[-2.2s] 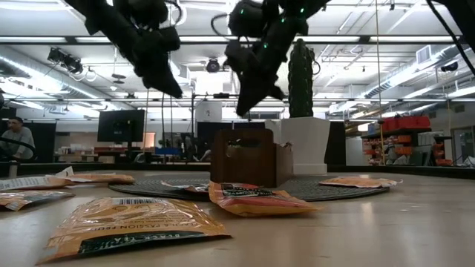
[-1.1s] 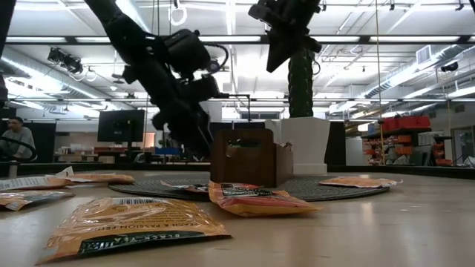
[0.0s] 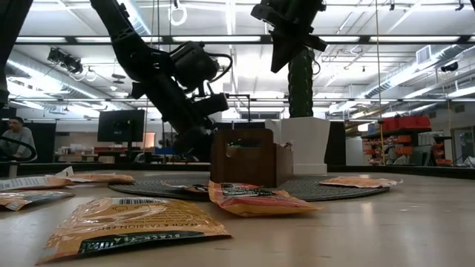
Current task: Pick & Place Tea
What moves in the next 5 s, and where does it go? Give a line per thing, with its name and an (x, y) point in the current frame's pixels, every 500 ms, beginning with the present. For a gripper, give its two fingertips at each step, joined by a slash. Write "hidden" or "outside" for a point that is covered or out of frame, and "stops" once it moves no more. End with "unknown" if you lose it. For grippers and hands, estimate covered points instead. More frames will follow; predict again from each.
orange and white tea packet: hidden hidden hidden hidden hidden hidden (227, 127) (226, 67) (231, 43) (228, 33) (229, 29)
robot's left gripper: (224, 166)/(224, 166) (213, 157)/(213, 157) (213, 158)/(207, 164) (219, 166)/(214, 173) (218, 175)/(218, 175) (224, 165)/(224, 165) (218, 126)/(218, 126) (217, 69)/(217, 69) (224, 44)/(224, 44) (218, 33)/(218, 33) (219, 29)/(219, 29)
robot's right gripper: (272, 72)/(273, 72) (272, 72)/(273, 72) (273, 72)/(273, 72) (273, 72)/(274, 73) (273, 72)/(273, 72) (273, 72)/(273, 72) (266, 69)/(267, 69) (251, 29)/(252, 30) (236, 20)/(245, 34) (245, 13)/(255, 27) (229, 17)/(237, 31)

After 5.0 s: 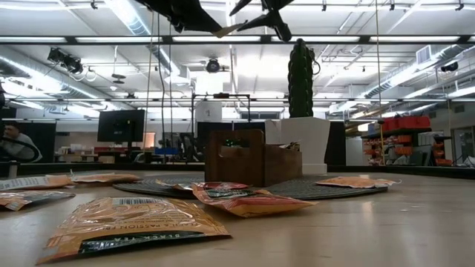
orange and white tea packet: (229, 29) (249, 30) (268, 30) (277, 48) (278, 76) (279, 105) (281, 128) (282, 137) (280, 137) (277, 138) (278, 145)
robot's left gripper: (219, 29)/(219, 29) (220, 29)/(220, 28) (214, 21)/(215, 11) (187, 14)/(189, 6) (165, 1)/outside (149, 36)/(148, 29) (139, 62)/(139, 55) stops
robot's right gripper: (229, 17)/(237, 31) (236, 22)/(236, 22) (272, 18)/(272, 18) (302, 29)/(302, 29) (300, 78)/(300, 78) (291, 103)/(291, 103) (287, 121)/(287, 121) (289, 130)/(289, 130) (288, 132)/(289, 132) (284, 129)/(290, 133) (289, 119)/(300, 128)

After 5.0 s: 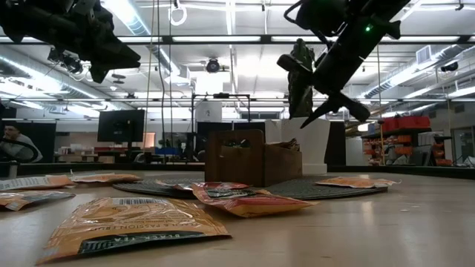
orange and white tea packet: (356, 182) (356, 182) (356, 182) (356, 182) (356, 182) (356, 182) (354, 181) (350, 161) (319, 104) (280, 42) (269, 28)
robot's left gripper: (139, 65)/(139, 59) (139, 65)/(139, 59) (139, 65)/(139, 59) (139, 65)/(139, 58) (139, 65)/(139, 58) (139, 65)/(139, 58) (139, 65)/(139, 58) (144, 54)/(143, 48) (145, 50)/(143, 46) (153, 39)/(152, 38) (174, 33)/(173, 32)
robot's right gripper: (289, 119)/(300, 128) (291, 110)/(304, 120) (347, 102)/(361, 117) (405, 140)/(423, 154) (393, 166)/(412, 179) (384, 177)/(404, 190) (384, 183)/(388, 186) (374, 147)/(374, 147) (338, 72)/(338, 72) (294, 22)/(294, 22) (283, 5)/(283, 5)

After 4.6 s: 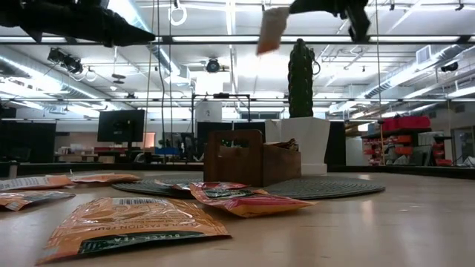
orange and white tea packet: (272, 30) (269, 27) (258, 24) (242, 22) (229, 20) (228, 17) (227, 15) (224, 17) (214, 18) (208, 40) (207, 43)
robot's left gripper: (156, 39)/(155, 38) (180, 35)/(179, 35) (209, 41)/(209, 42) (220, 42)/(221, 41) (221, 34)/(222, 32) (222, 42)/(224, 41) (228, 37)/(228, 37) (222, 44)/(222, 43) (210, 44)/(210, 44) (193, 61)/(193, 60) (192, 62)/(192, 62)
robot's right gripper: (289, 12)/(289, 12) (282, 5)/(282, 5) (261, 9)/(261, 9) (239, 0)/(239, 0) (240, 2)/(240, 2) (239, 1)/(239, 1) (239, 1)/(239, 1) outside outside outside (211, 16)/(215, 30)

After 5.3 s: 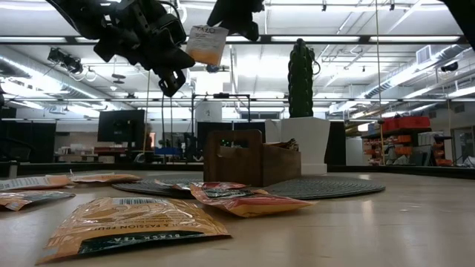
orange and white tea packet: (206, 45) (204, 42) (212, 18) (233, 7) (256, 21) (264, 60) (273, 99) (279, 125) (280, 133) (280, 139) (280, 142)
robot's left gripper: (191, 63)/(191, 63) (193, 66)/(193, 64) (199, 76)/(197, 70) (197, 65)/(198, 64) (177, 30)/(177, 28) (151, 14)/(150, 12) (148, 16)/(147, 14) (148, 17)/(147, 15) (148, 17)/(147, 15) (148, 17)/(147, 15) (145, 23)/(145, 21)
robot's right gripper: (210, 25)/(213, 37) (208, 24)/(208, 24) (217, 8)/(218, 8) outside (267, 1)/(267, 1) (282, 56)/(282, 56) (282, 102)/(282, 102) (288, 110)/(288, 110) (285, 125)/(285, 125) (280, 124)/(287, 126) (272, 105)/(292, 111)

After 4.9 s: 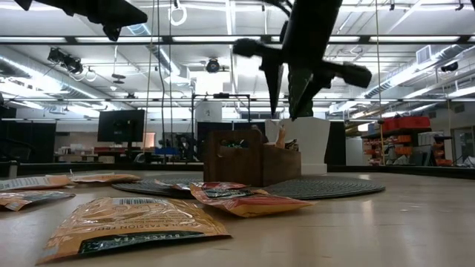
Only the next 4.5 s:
orange and white tea packet: (105, 178) (105, 178) (105, 178) (105, 178) (105, 178) (107, 178) (109, 177) (114, 163) (149, 100) (192, 40)
orange and white tea packet: (31, 182) (31, 182) (31, 182) (31, 182) (31, 182) (35, 181) (41, 179) (45, 181) stops
robot's left gripper: (146, 20)/(146, 18) (135, 43)/(134, 41) (128, 57)/(115, 53) (115, 91)/(88, 90) (96, 147)/(60, 148) (96, 174)/(60, 181) (89, 178)/(76, 180) (90, 158)/(90, 158) (139, 76)/(139, 76) (182, 14)/(182, 14)
robot's right gripper: (274, 114)/(292, 120) (267, 67)/(287, 75) (275, 33)/(291, 43) (293, 23)/(307, 32) (296, 24)/(309, 32) (297, 25)/(310, 33) (297, 25)/(310, 33) (294, 23)/(307, 31) (273, 4)/(282, 14) outside

